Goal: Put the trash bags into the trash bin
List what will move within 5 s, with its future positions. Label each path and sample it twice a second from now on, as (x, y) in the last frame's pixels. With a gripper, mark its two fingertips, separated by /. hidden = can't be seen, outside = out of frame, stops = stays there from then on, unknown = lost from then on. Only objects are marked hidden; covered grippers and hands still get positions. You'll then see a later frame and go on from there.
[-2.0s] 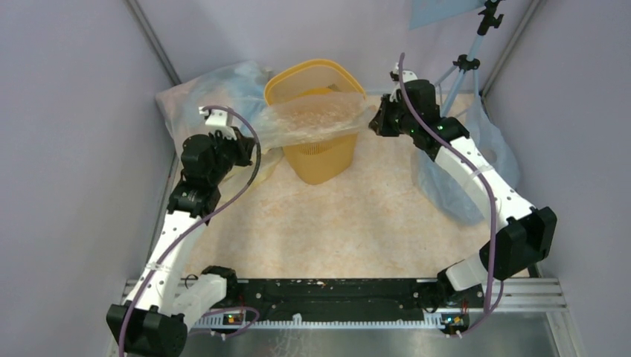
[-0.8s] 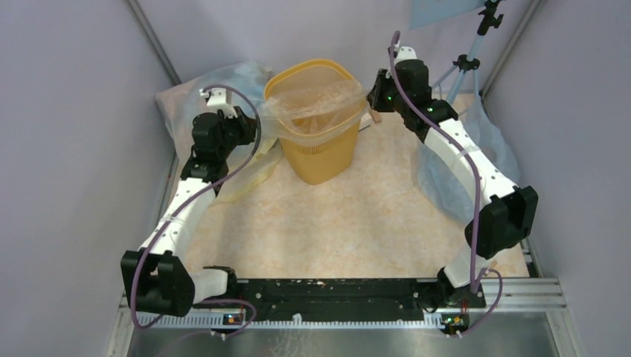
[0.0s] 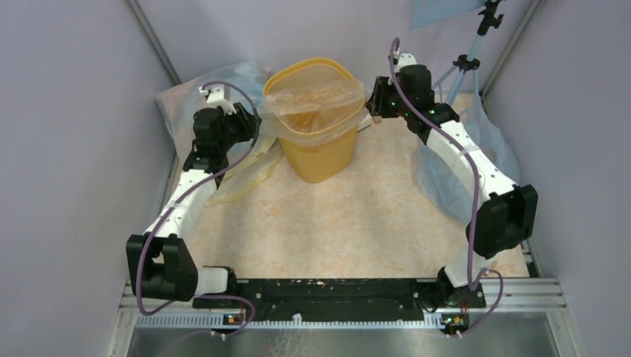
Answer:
clear plastic trash bag: (314, 112) (313, 110) (315, 108) (317, 110) (323, 118) (322, 137) (323, 144) stops
yellow trash bin: (314, 119) (314, 119) (314, 119) (316, 120) (323, 125) (323, 145) (325, 152) stops
robot's left gripper: (253, 120)/(260, 119) (245, 115)/(259, 112) (250, 111)/(260, 109) (259, 110)/(269, 108) (275, 104)/(280, 104) (278, 118)/(283, 118) (273, 114)/(282, 114) (264, 122)/(279, 121) (254, 129)/(272, 128) (257, 135)/(271, 135) (276, 139)/(286, 137)
robot's right gripper: (368, 104)/(379, 104) (365, 91)/(381, 89) (368, 85)/(374, 84) (364, 88)/(368, 88) (367, 110)/(370, 110) (364, 146)/(368, 145) (371, 144)/(383, 142) (377, 135)/(377, 135) stops

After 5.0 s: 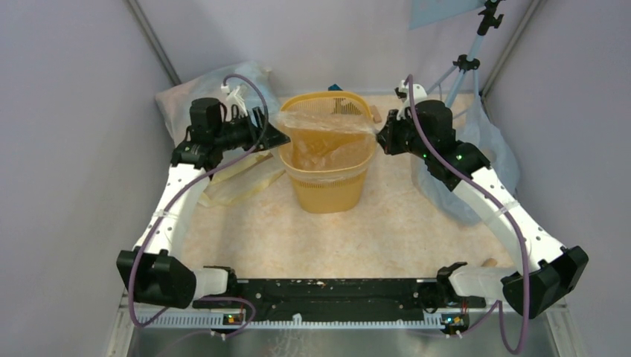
clear plastic trash bag: (324, 146) (320, 144) (315, 149) (313, 152) (313, 152) (315, 152) (319, 152) stops
yellow trash bin: (327, 151) (323, 152) (319, 157) (317, 160) (317, 160) (318, 160) (321, 161) stops
robot's left gripper: (279, 140)/(289, 138) (279, 124)/(280, 124) (281, 124)/(281, 124) (281, 122)/(285, 123) (281, 122)/(286, 123) (281, 127)/(286, 128) (283, 127)/(287, 129) stops
robot's right gripper: (376, 136)/(376, 136) (372, 148)/(378, 146) (376, 141)/(389, 134) (333, 158)/(349, 142) (348, 154)/(362, 143) (371, 150)/(382, 145) (376, 148)/(390, 143) (372, 155)/(395, 148) (380, 156)/(382, 156) (374, 161)/(382, 160) (383, 151)/(391, 150)

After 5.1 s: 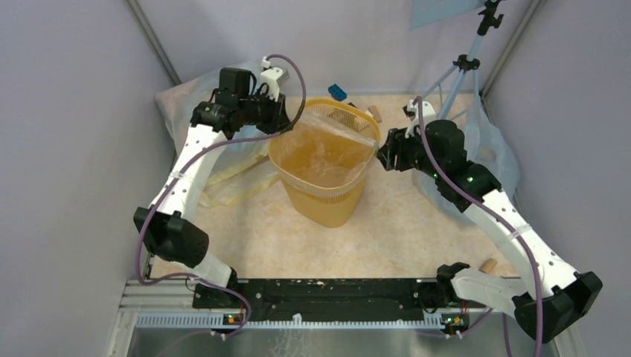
robot's left gripper: (290, 126)/(292, 127) (301, 121)/(301, 121) (306, 120)/(308, 122) (308, 120)/(310, 123) (311, 121)/(311, 121) (312, 122)/(312, 122) (313, 122)/(313, 122) (313, 122)/(313, 122) (312, 121)/(312, 121) (306, 117)/(313, 124) (306, 119)/(310, 123)
robot's right gripper: (378, 151)/(391, 148) (377, 146)/(397, 134) (351, 151)/(364, 141) (344, 145)/(360, 134) (332, 130)/(337, 126) (352, 107)/(352, 107) (357, 108)/(357, 108) (364, 114)/(364, 114) (379, 118)/(384, 118) (380, 122)/(392, 121) (366, 131)/(374, 135)

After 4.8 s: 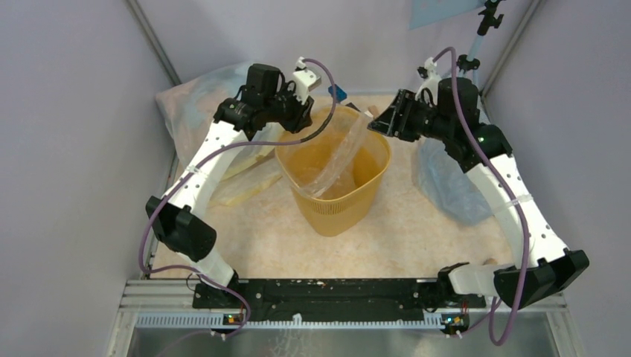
robot's left gripper: (306, 117)/(311, 123) (306, 123)/(309, 126) (305, 124)/(307, 125) (304, 124)/(305, 125) (294, 113)/(309, 125) (265, 114)/(286, 122) (250, 140)/(267, 140) (264, 136)/(276, 134) (281, 130)/(291, 130) (293, 124)/(293, 124) (292, 123)/(292, 123)
robot's right gripper: (369, 125)/(380, 128) (365, 128)/(371, 132) (373, 130)/(373, 130) (381, 128)/(386, 133) (378, 115)/(387, 123) (359, 121)/(367, 128) (356, 121)/(362, 128) (358, 126)/(359, 127) (363, 129)/(363, 129) (380, 128)/(380, 128) (388, 136)/(388, 136)

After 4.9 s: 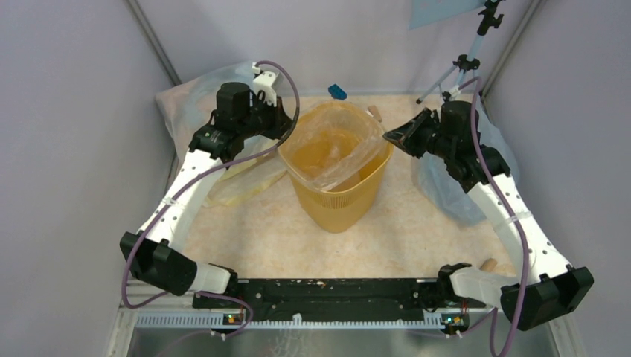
robot's right gripper: (386, 134)/(386, 134) (391, 137)/(391, 137) (383, 135)/(388, 140) (370, 137)/(376, 141) (361, 132)/(367, 136) (358, 133)/(361, 136) (359, 137)/(359, 137) (379, 135)/(379, 135) (385, 134)/(385, 134) (390, 144)/(391, 144) (376, 132)/(384, 135)

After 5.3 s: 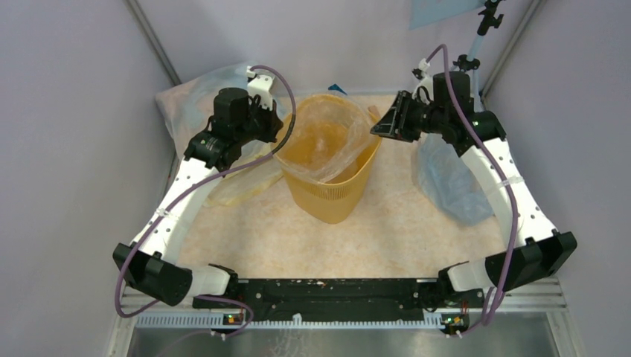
robot's left gripper: (281, 123)/(281, 123) (282, 124)/(282, 124) (281, 124)/(281, 124) (282, 124)/(282, 124) (282, 123)/(282, 123) (283, 123)/(283, 123) (275, 110)/(288, 112) (237, 114)/(262, 113) (251, 158)/(261, 149) (264, 160)/(268, 152) (266, 154)/(268, 149)
robot's right gripper: (372, 130)/(378, 133) (370, 129)/(373, 130) (381, 122)/(381, 122) (388, 128)/(388, 128) (380, 147)/(380, 147) (376, 157)/(377, 157) stops

